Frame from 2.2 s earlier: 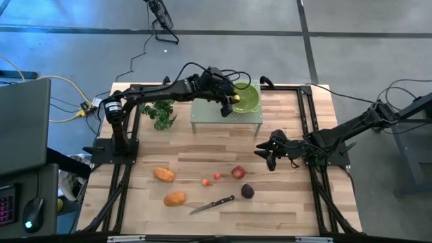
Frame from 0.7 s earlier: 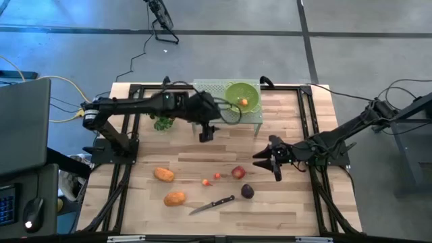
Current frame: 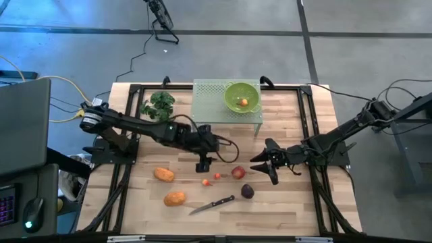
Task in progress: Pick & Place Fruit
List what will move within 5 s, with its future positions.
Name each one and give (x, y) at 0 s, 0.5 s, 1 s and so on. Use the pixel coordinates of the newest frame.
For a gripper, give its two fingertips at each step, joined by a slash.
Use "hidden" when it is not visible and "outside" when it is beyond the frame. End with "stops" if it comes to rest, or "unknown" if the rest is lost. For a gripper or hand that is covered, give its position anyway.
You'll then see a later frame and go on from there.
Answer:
robot's left gripper: (217, 145)/(217, 158) (212, 156)/(212, 169) (209, 164)/(210, 177) (209, 164)/(210, 177) (211, 164)/(212, 177) (208, 163)/(209, 176) (203, 166)/(205, 178) stops
robot's right gripper: (250, 167)/(250, 162) (250, 170)/(250, 163) (250, 172)/(247, 157) (251, 174)/(245, 156) (248, 176)/(242, 158) (244, 179)/(239, 160) (242, 180)/(237, 163) (240, 182)/(235, 165) (239, 182)/(235, 165) (238, 181)/(235, 166) (237, 178)/(235, 168)

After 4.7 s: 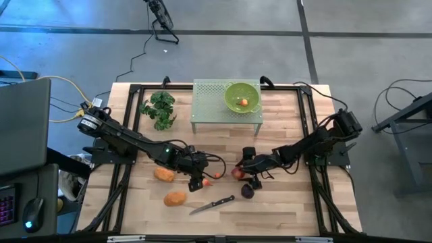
red apple: (238, 173) (238, 171) (238, 164) (240, 152) (242, 124) (247, 99) (250, 93) (251, 96) stops
robot's right gripper: (238, 180)/(235, 167) (237, 177)/(235, 167) (236, 174)/(234, 163) (238, 157)/(237, 145) (239, 129)/(241, 119) (243, 102)/(248, 95) (245, 95)/(252, 90) (246, 99)/(253, 93) (246, 101)/(253, 95) stops

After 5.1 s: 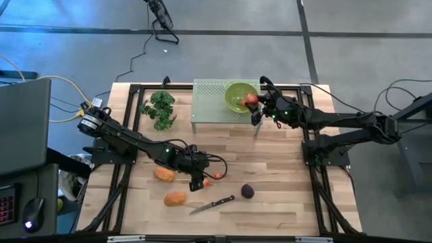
small red-yellow fruit: (244, 103) (240, 95) stops
red apple: (251, 99) (236, 102) (240, 103) stops
robot's left gripper: (205, 164)/(207, 176) (205, 164)/(207, 176) (204, 166)/(206, 178) (205, 176)/(205, 189) (208, 179)/(207, 191) (207, 178)/(207, 190) (207, 180)/(207, 189) (207, 182)/(208, 186) (209, 183)/(209, 187) (210, 179)/(210, 183) (214, 169)/(214, 173)
robot's right gripper: (245, 103)/(252, 96) (244, 104)/(253, 96) (244, 104)/(252, 94) (251, 118)/(258, 106) (254, 136)/(257, 121) (254, 142)/(257, 127) (255, 145)/(256, 130) (258, 158)/(258, 143) (256, 168)/(256, 153) stops

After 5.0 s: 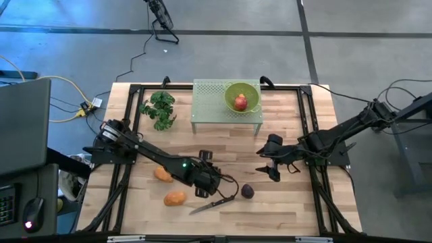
robot's left gripper: (214, 169)/(214, 173) (219, 145)/(219, 149) (222, 125)/(222, 129) (227, 109)/(228, 114) (229, 90)/(232, 93) (233, 94)/(235, 97) (234, 98)/(236, 101) (232, 97)/(236, 102) (231, 93)/(236, 100) (227, 97)/(231, 106) (222, 129)/(224, 139)
robot's right gripper: (255, 169)/(256, 154) (255, 169)/(256, 154) (254, 169)/(255, 154) (254, 169)/(255, 154) (253, 167)/(254, 152) (252, 165)/(253, 150) (252, 165)/(254, 151) (252, 165)/(254, 151) (251, 165)/(253, 151) (252, 170)/(252, 155) (256, 184)/(254, 168)

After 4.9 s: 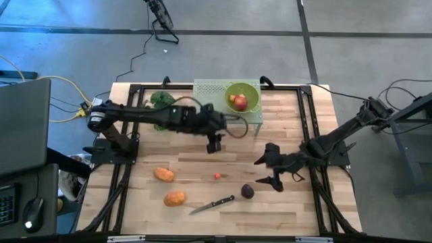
dark purple fruit: (248, 192) (248, 192) (248, 192) (248, 192) (248, 192) (247, 191) (247, 190) (245, 182) (245, 157) (244, 129) (247, 106)
robot's left gripper: (223, 124)/(225, 134) (216, 145)/(218, 154) (205, 159)/(206, 169) (202, 166)/(204, 176) (202, 166)/(204, 175) (203, 166)/(204, 176) (203, 166)/(204, 176) (204, 168)/(206, 177) stops
robot's right gripper: (256, 181)/(254, 165) (255, 193)/(252, 177) (250, 193)/(248, 177) (250, 196)/(245, 180) (249, 200)/(243, 185) (247, 197)/(243, 185) (246, 197)/(243, 185) (245, 189)/(242, 177) (243, 164)/(243, 151) (240, 134)/(243, 123) (242, 109)/(248, 100)

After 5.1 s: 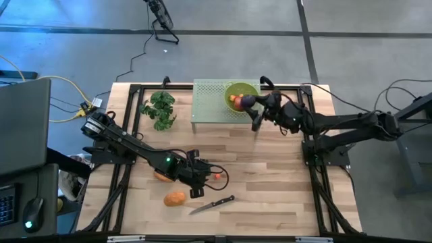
robot's left gripper: (207, 170)/(208, 179) (207, 170)/(208, 179) (207, 170)/(208, 179) (205, 169)/(207, 179) (203, 172)/(204, 181) (212, 175)/(211, 185) (216, 172)/(216, 180) stops
robot's right gripper: (242, 105)/(249, 96) (247, 99)/(254, 92) (247, 99)/(257, 91) (246, 100)/(257, 90) (248, 114)/(257, 100) (251, 142)/(255, 125) (257, 165)/(256, 148) (257, 170)/(256, 153) stops

